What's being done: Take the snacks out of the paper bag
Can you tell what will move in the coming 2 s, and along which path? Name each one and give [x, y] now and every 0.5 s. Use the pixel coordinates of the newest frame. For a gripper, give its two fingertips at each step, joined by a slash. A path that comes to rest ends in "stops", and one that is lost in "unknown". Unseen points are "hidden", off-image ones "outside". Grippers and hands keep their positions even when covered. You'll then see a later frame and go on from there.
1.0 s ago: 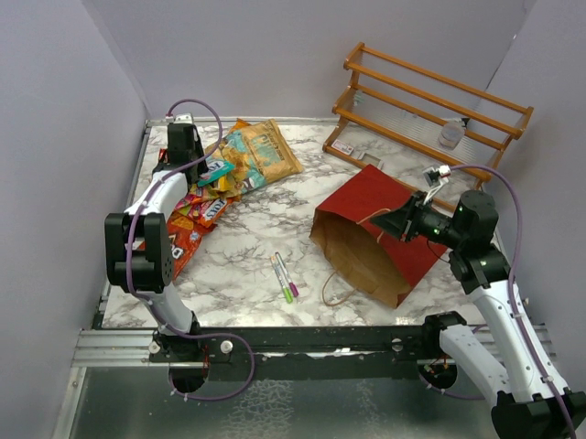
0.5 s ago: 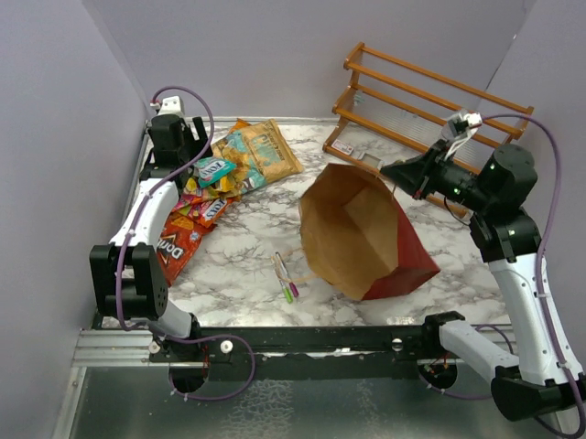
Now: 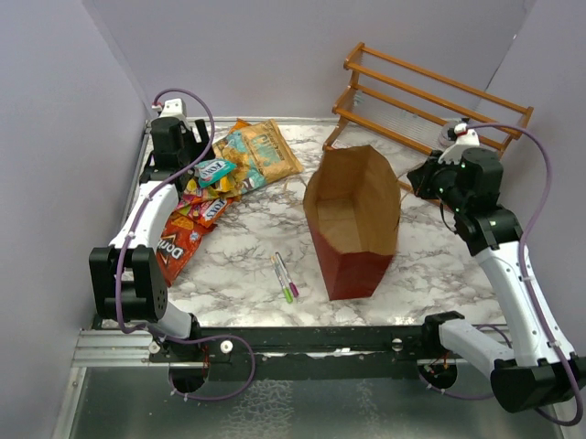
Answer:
red paper bag: [353, 219] [363, 213] [365, 212] [362, 211] [359, 210]
robot's left gripper: [182, 148]/[208, 142] [184, 148]/[211, 142] [190, 144]/[220, 140] [202, 135]/[237, 139] [139, 134]/[188, 145]
robot's right gripper: [411, 172]/[411, 172] [440, 185]/[440, 185] [432, 186]/[438, 187] [417, 160]/[453, 160] [467, 158]/[512, 141]

